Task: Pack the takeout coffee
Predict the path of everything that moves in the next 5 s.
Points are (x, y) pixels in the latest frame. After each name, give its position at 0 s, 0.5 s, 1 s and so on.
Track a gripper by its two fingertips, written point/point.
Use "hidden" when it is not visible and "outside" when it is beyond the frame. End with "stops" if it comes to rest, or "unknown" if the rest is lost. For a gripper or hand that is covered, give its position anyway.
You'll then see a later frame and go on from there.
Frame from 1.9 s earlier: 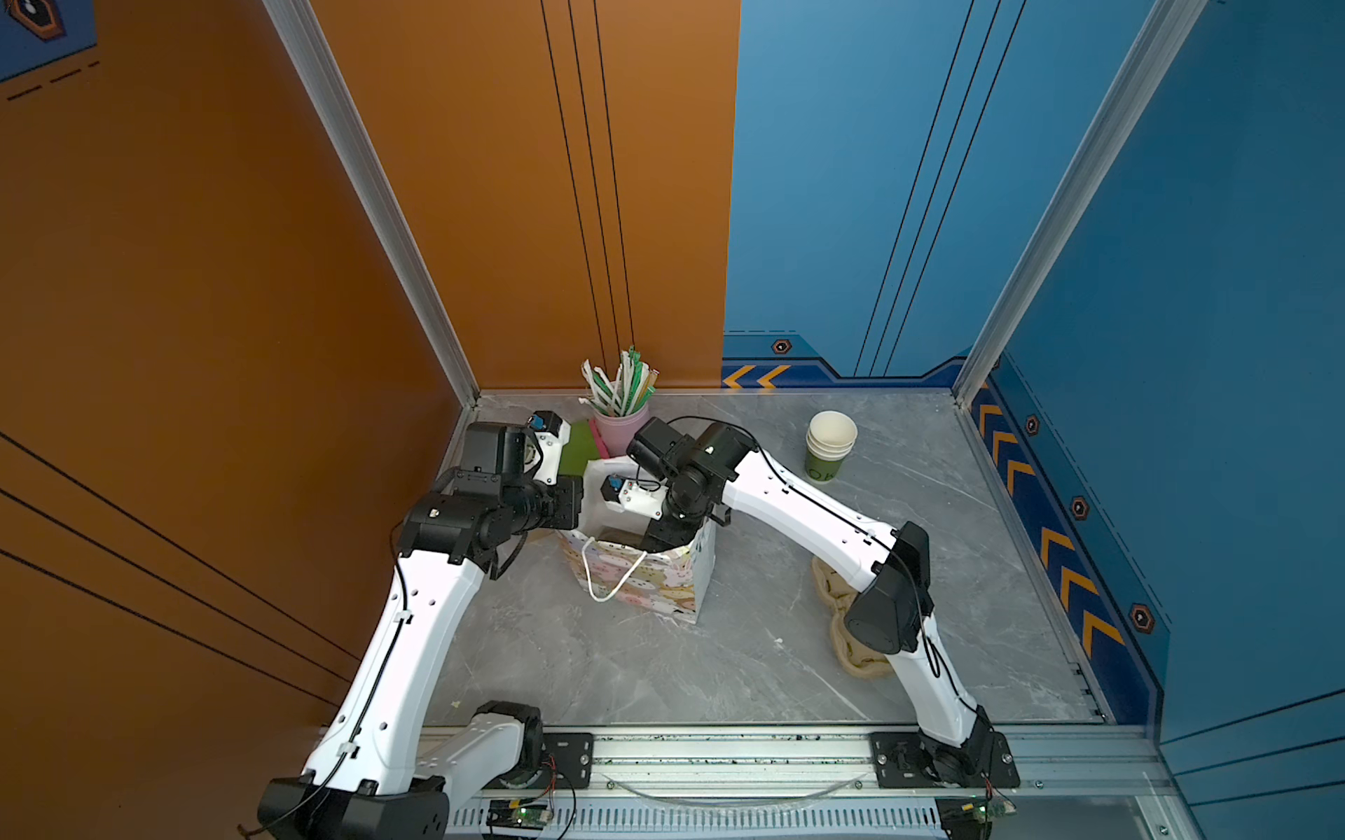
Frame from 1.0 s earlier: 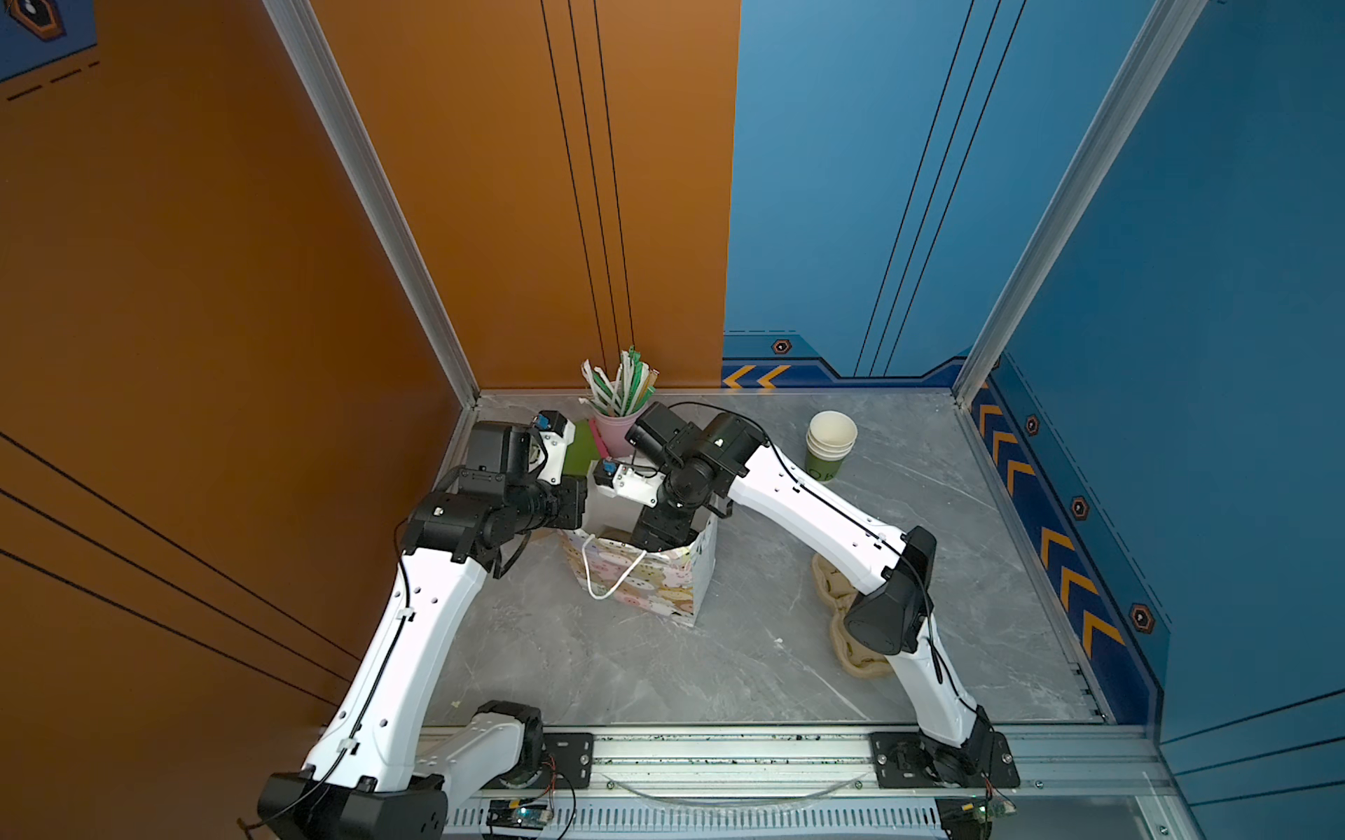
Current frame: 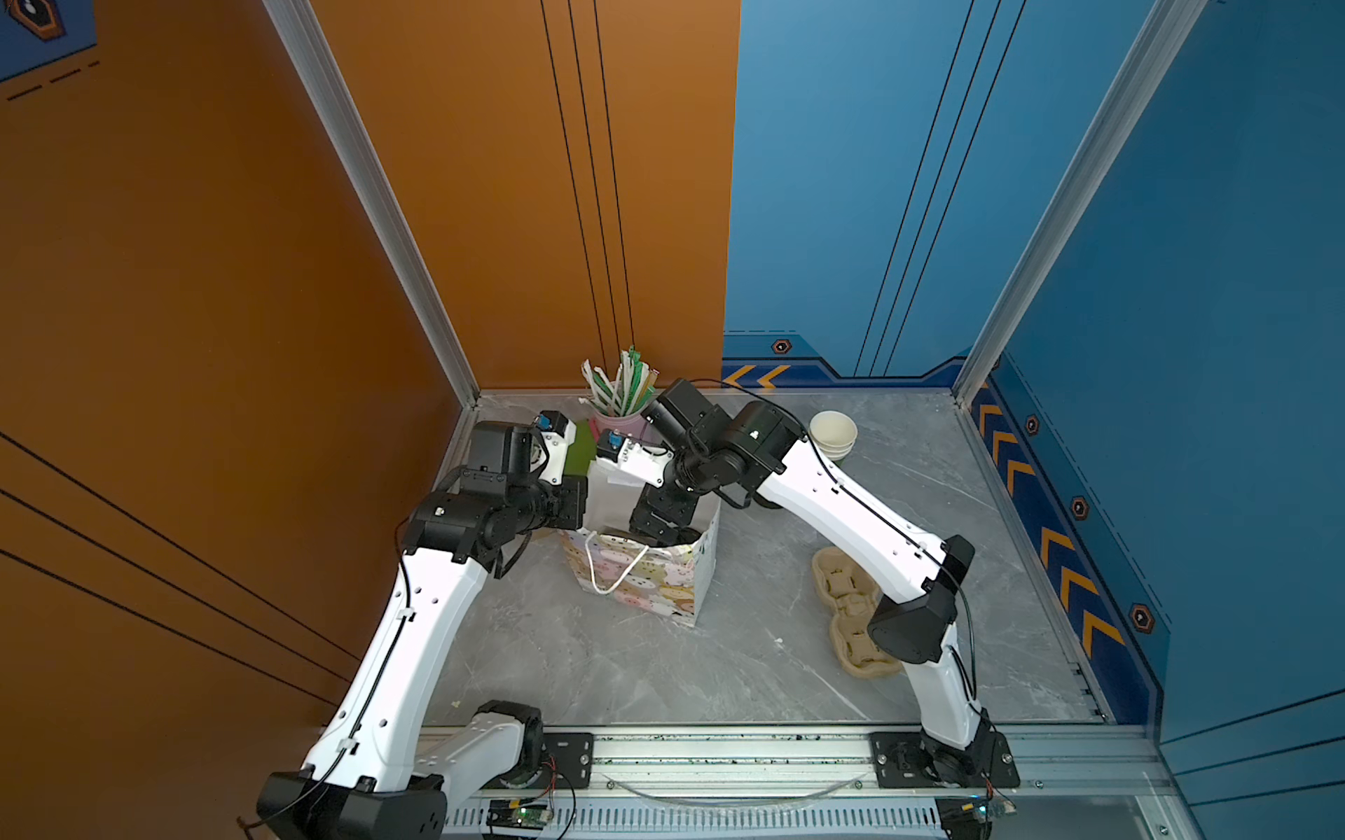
white wrapped straw: (624, 386) (624, 386) (624, 386) (624, 386) (624, 386) (624, 386) (624, 386) (619, 381) (605, 362) (584, 363) (595, 433)
left gripper: (588, 506)/(588, 510) (588, 506)/(588, 510) (601, 468)/(586, 502) (609, 382)/(601, 416) (637, 365)/(628, 391) (634, 365)/(627, 385) (631, 365)/(626, 379) (619, 357)/(616, 363) (599, 337)/(597, 341) (563, 337)/(559, 343) (580, 410)/(576, 416)
right gripper: (633, 540)/(662, 519) (645, 464)/(687, 487) (662, 441)/(696, 475) (708, 454)/(742, 498) (759, 502)/(792, 550) (776, 504)/(808, 555) stops

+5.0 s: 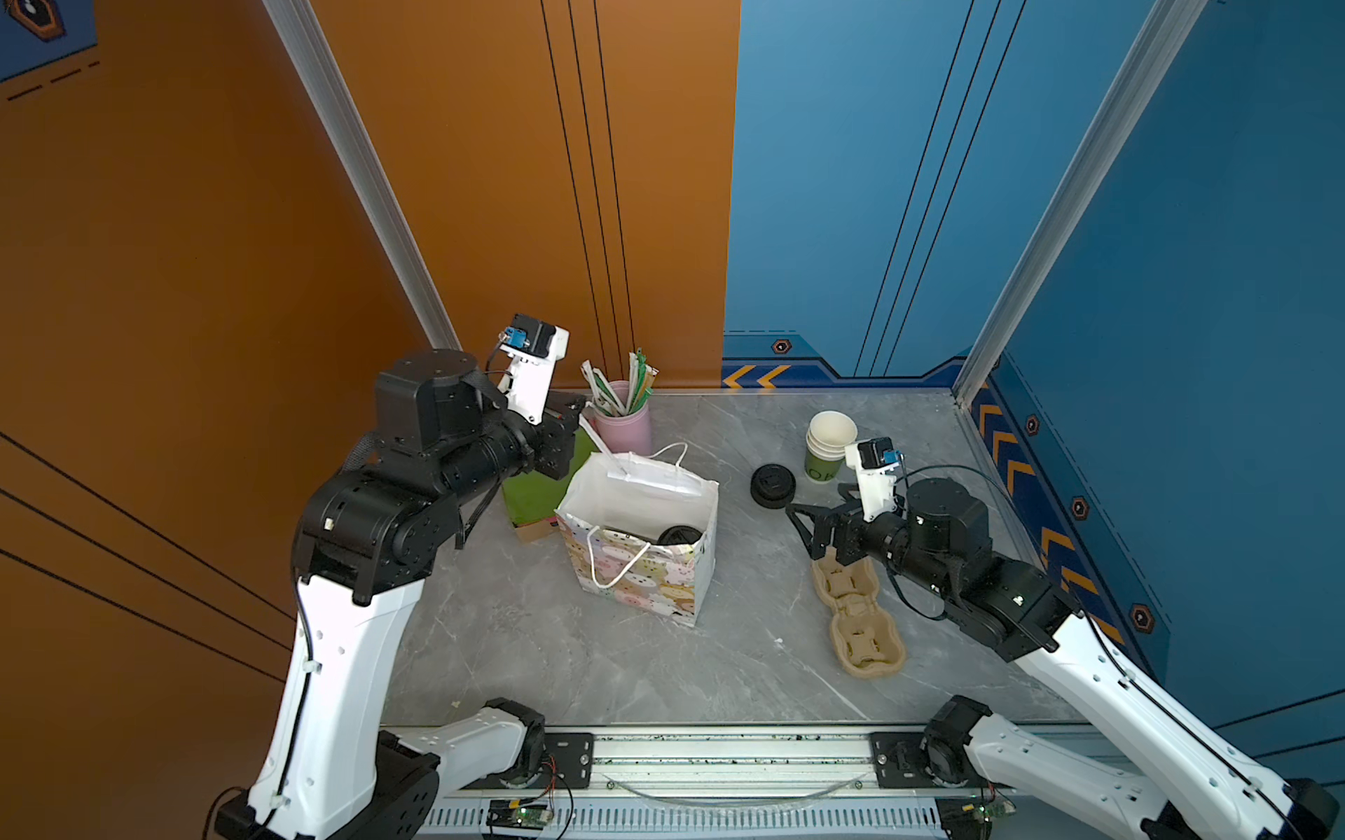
white wrapped straw: (597, 439) (616, 505) (622, 512) hidden hidden hidden hidden hidden hidden hidden hidden
left gripper: (582, 416)/(578, 422) (610, 479)/(606, 486) (621, 486)/(616, 495) (634, 471)/(616, 509) (601, 458)/(585, 499) (576, 459)/(564, 499) (550, 467)/(541, 504) (514, 481)/(512, 512) stops
right gripper: (786, 506)/(815, 559) (786, 506)/(815, 559) (783, 511)/(813, 563) (773, 515)/(802, 563) (734, 493)/(759, 537) (706, 484)/(719, 522) (705, 480)/(716, 520) (709, 484)/(724, 524) (720, 491)/(738, 531) (734, 497)/(753, 539) (739, 498)/(758, 540)

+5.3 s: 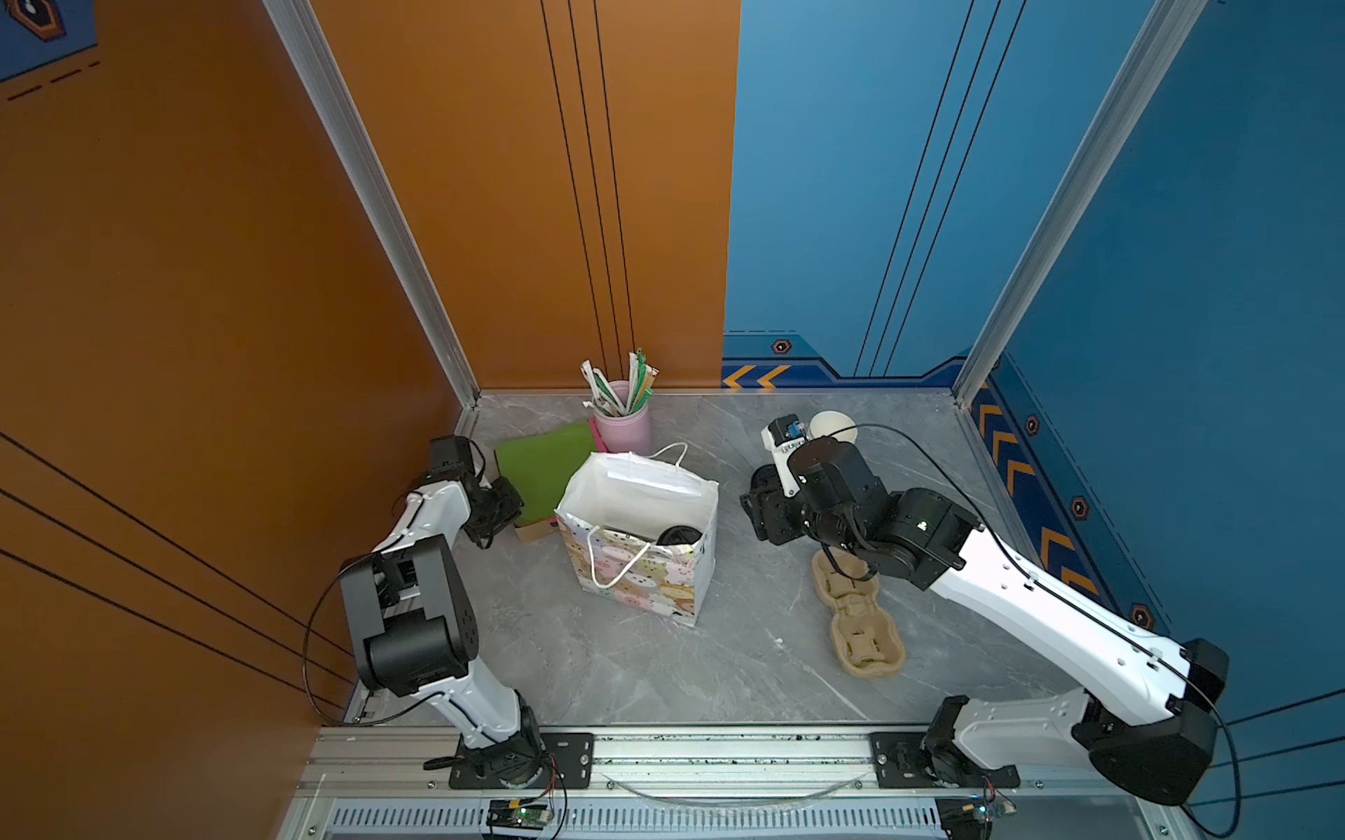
left gripper: (517, 489)/(519, 517) (519, 487)/(521, 512) (506, 478)/(511, 503) (499, 469)/(506, 494) (507, 458)/(515, 481) (498, 430)/(507, 445) (509, 424)/(515, 437) stops
right gripper: (740, 498)/(759, 540) (742, 498)/(759, 540) (745, 498)/(763, 540) (749, 499)/(768, 541) (755, 502)/(772, 544) (761, 502)/(778, 544) (769, 506)/(786, 548) stops

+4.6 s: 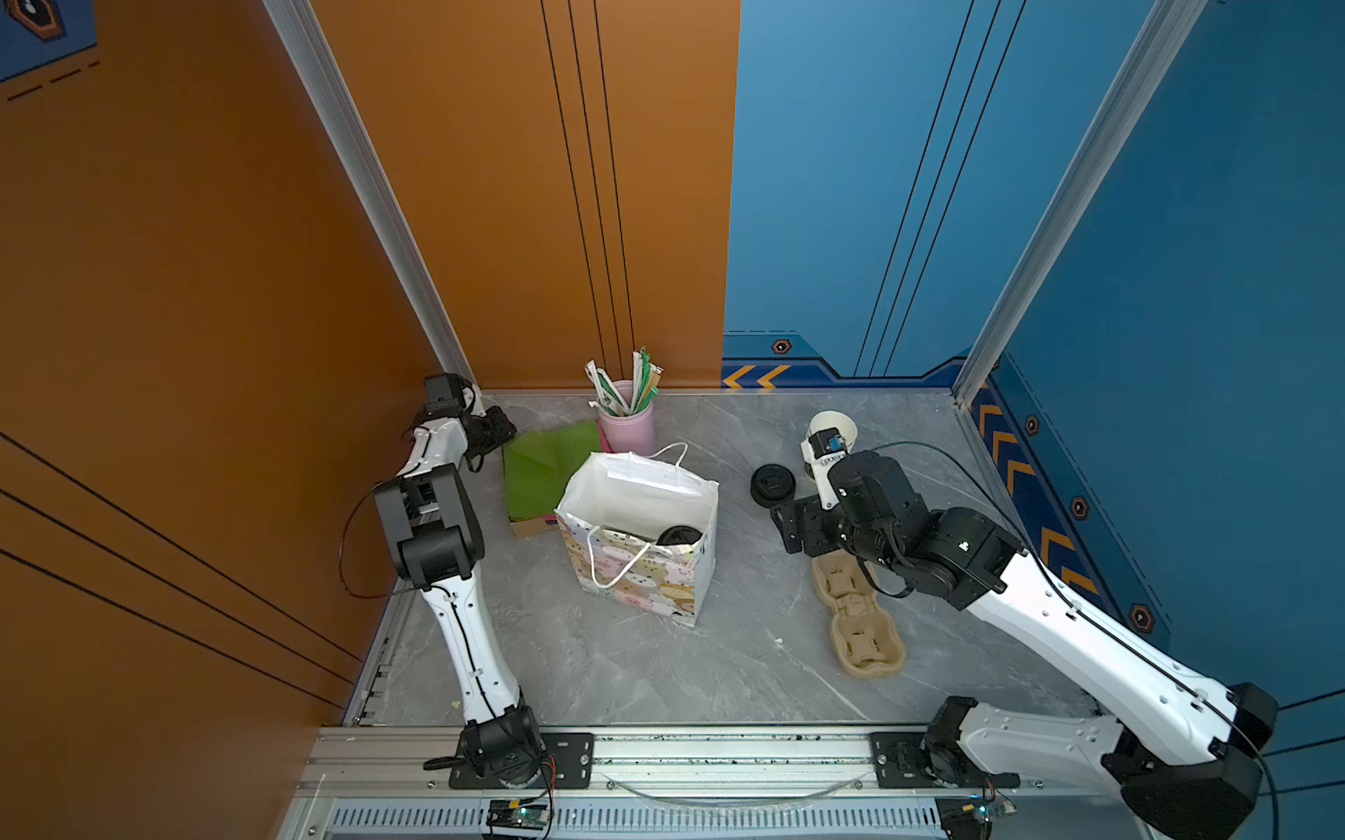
green napkin: (551, 468) (551, 467) (527, 454) (514, 458) (519, 472) (521, 475) (523, 466) (523, 462) (523, 462) (522, 445) (518, 444)
left gripper: (511, 422)/(517, 437) (509, 426)/(513, 437) (483, 409)/(488, 417) (484, 419)/(488, 425) (534, 435)/(540, 437) (555, 435)/(559, 443) (525, 432)/(529, 447) (511, 440)/(515, 459) (509, 448)/(512, 464) (503, 439)/(506, 447) (499, 435)/(501, 441)

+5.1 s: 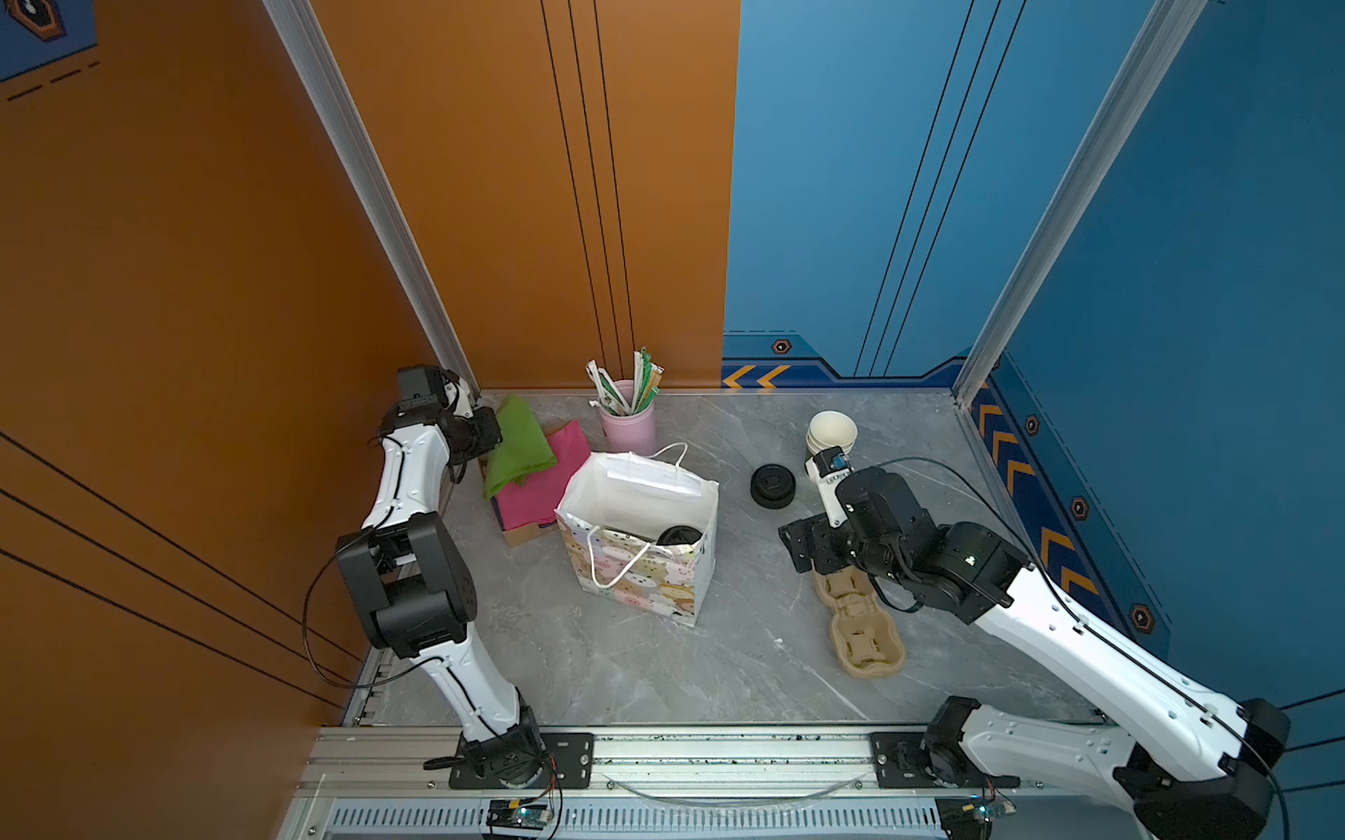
green napkin: (517, 445) (532, 395) (601, 382) (643, 419) (663, 440) (669, 445) (672, 448) (675, 456) (670, 462) (654, 466) (639, 491)
left gripper: (498, 435)/(500, 441) (509, 393)/(509, 399) (569, 382)/(569, 388) (615, 419)/(615, 424) (634, 443)/(634, 447) (641, 450)/(641, 454) (646, 453)/(646, 457) (654, 456)/(654, 461) (658, 451)/(658, 458) (647, 466)/(643, 475) (624, 477)/(597, 529)
right gripper: (778, 529)/(799, 573) (754, 523)/(786, 571) (662, 481)/(706, 531) (659, 442)/(704, 491) (685, 433)/(733, 470) (691, 434)/(731, 460) (691, 436)/(720, 452) (682, 444)/(694, 452) (672, 439)/(677, 445) (656, 449)/(660, 456) (639, 460)/(643, 464)

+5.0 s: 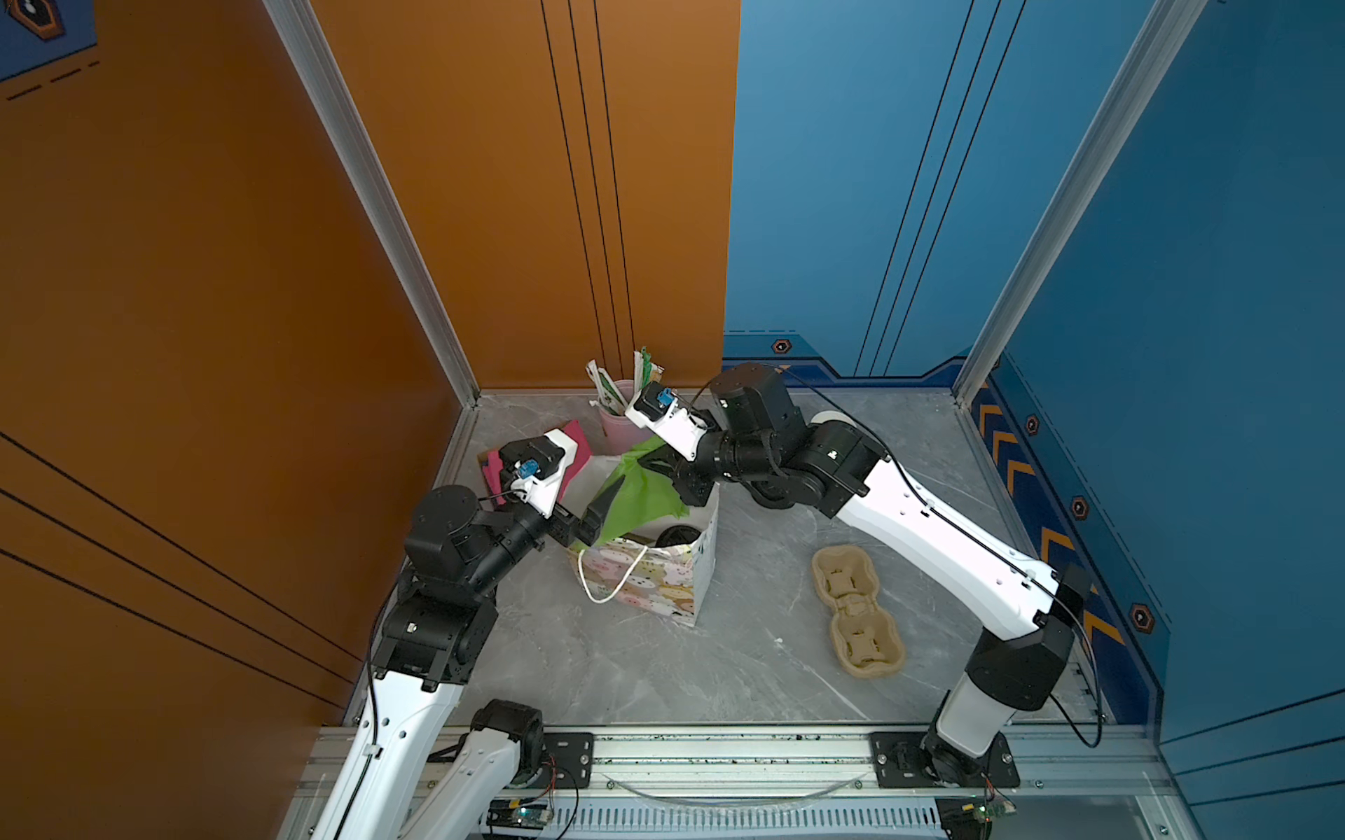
green napkin: (639, 491) (639, 485) (639, 478) (635, 477) (622, 492) (623, 491) (628, 481) (628, 475) (618, 506) stops
left gripper: (624, 477)/(597, 529) (616, 476)/(590, 534) (608, 475)/(583, 540) stops
right gripper: (639, 460)/(643, 464) (645, 449)/(649, 454) (651, 439)/(655, 445) (652, 442)/(656, 448) (636, 480)/(640, 484) (633, 478)/(638, 482) (641, 466)/(645, 470) (641, 466)/(645, 470) (615, 506)/(621, 512) (606, 516)/(624, 536) (605, 512)/(633, 540)

